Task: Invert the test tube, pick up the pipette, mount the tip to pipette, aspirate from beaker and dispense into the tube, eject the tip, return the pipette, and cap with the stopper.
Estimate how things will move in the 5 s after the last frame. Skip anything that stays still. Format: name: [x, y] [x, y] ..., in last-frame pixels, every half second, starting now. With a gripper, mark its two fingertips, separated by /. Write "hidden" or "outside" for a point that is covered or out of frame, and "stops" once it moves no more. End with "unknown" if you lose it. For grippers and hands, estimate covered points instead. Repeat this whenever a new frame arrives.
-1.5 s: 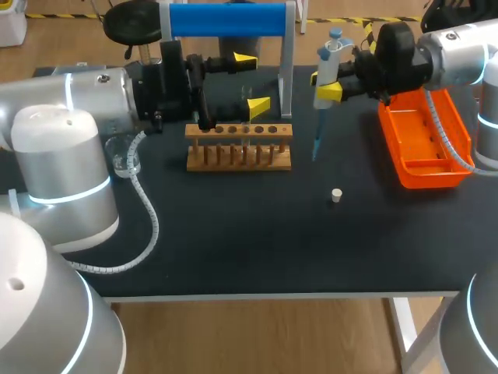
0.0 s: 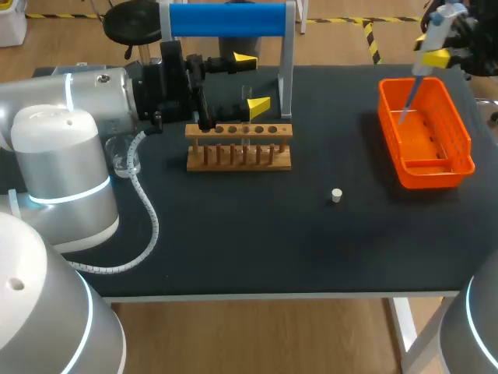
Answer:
white and blue pipette: [432, 47] [453, 51] [475, 55] [490, 55] [487, 54] stops
translucent blue pipette tip: [403, 116] [423, 119] [443, 121] [456, 122] [455, 118] stops
robot's left gripper: [258, 63]/[270, 97] [258, 63]/[269, 97] [258, 63]/[269, 97] [258, 63]/[269, 97] [258, 63]/[269, 97] [258, 63]/[269, 97] [258, 63]/[269, 97] [279, 53]/[293, 88] [335, 26]/[351, 57] [375, 23]/[385, 39] [392, 30]/[392, 30]
robot's right gripper: [417, 57]/[411, 48] [457, 62]/[451, 53] [473, 60]/[467, 52] [482, 59]/[477, 50] [479, 56]/[473, 48] stops

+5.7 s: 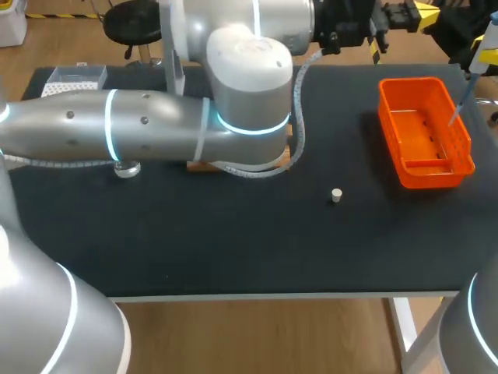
robot's left gripper: [440, 12]/[440, 12] [464, 10]/[464, 10] [487, 5]/[487, 5] outside outside outside outside outside outside outside outside

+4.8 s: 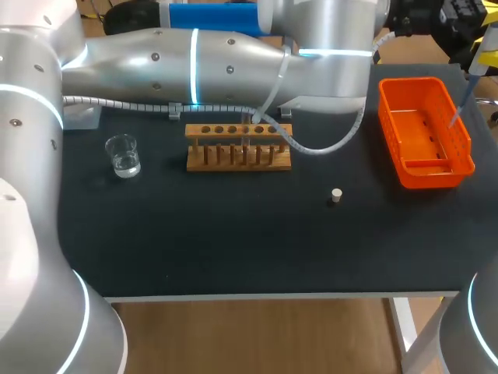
robot's left gripper: outside outside outside outside/[496, 1] outside/[445, 23] [357, 29]/[374, 60] [307, 54]/[322, 85] [275, 58]/[288, 89] [267, 62]/[279, 92] stops

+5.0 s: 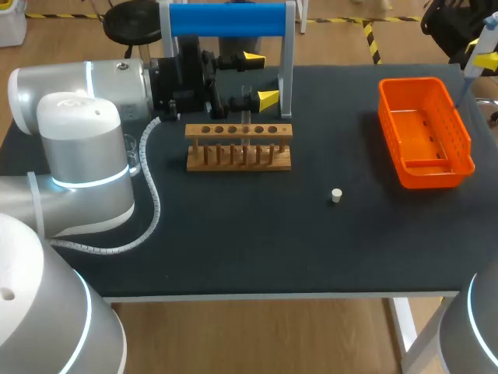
white and blue pipette: [481, 55] [438, 68] [392, 76] [346, 85] [306, 92] [288, 92] [275, 92] [270, 93] stops
robot's left gripper: [266, 62]/[278, 92] [266, 62]/[278, 92] [266, 62]/[278, 92] [266, 62]/[278, 92] [266, 62]/[278, 92] [266, 62]/[278, 91] [266, 62]/[278, 91] [266, 62]/[278, 91] [267, 66]/[276, 87] [271, 74]/[275, 83] [270, 73]/[273, 81]
robot's right gripper: [472, 58]/[466, 50] [425, 81]/[419, 72] [368, 98]/[363, 89] [322, 109]/[317, 100] [288, 106]/[284, 97] [271, 106]/[267, 97] [260, 105]/[257, 96] [255, 105]/[252, 96] [252, 106]/[250, 97] [252, 105]/[250, 97] [253, 115]/[248, 95]

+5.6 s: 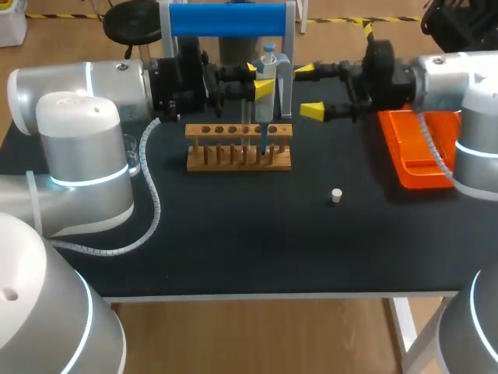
robot's right gripper: [298, 107]/[292, 77] [299, 79]/[300, 51] [283, 55]/[288, 29] [269, 41]/[278, 16] [265, 36]/[274, 10] [265, 35]/[274, 9] [265, 35]/[275, 10] [259, 44]/[269, 18] [256, 49]/[267, 23] stops

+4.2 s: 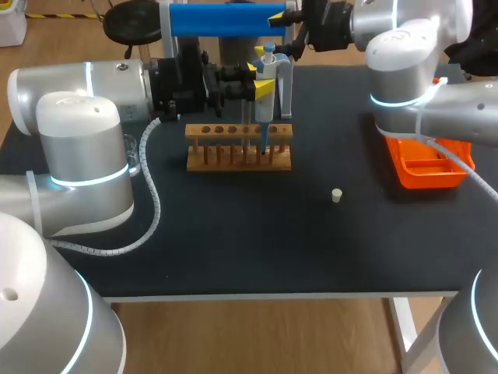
white and blue pipette: [266, 92] [266, 92] [261, 89] [236, 76] [201, 59] [181, 43] [184, 33] [187, 26] [188, 22] [190, 20] [192, 20]
robot's left gripper: [270, 73]/[274, 81] [270, 73]/[274, 81] [270, 73]/[274, 81] [236, 59]/[241, 66] [190, 47]/[196, 52] [178, 26]/[185, 31] [181, 16]/[189, 20] [184, 11]/[193, 14] [184, 6]/[193, 9] stops

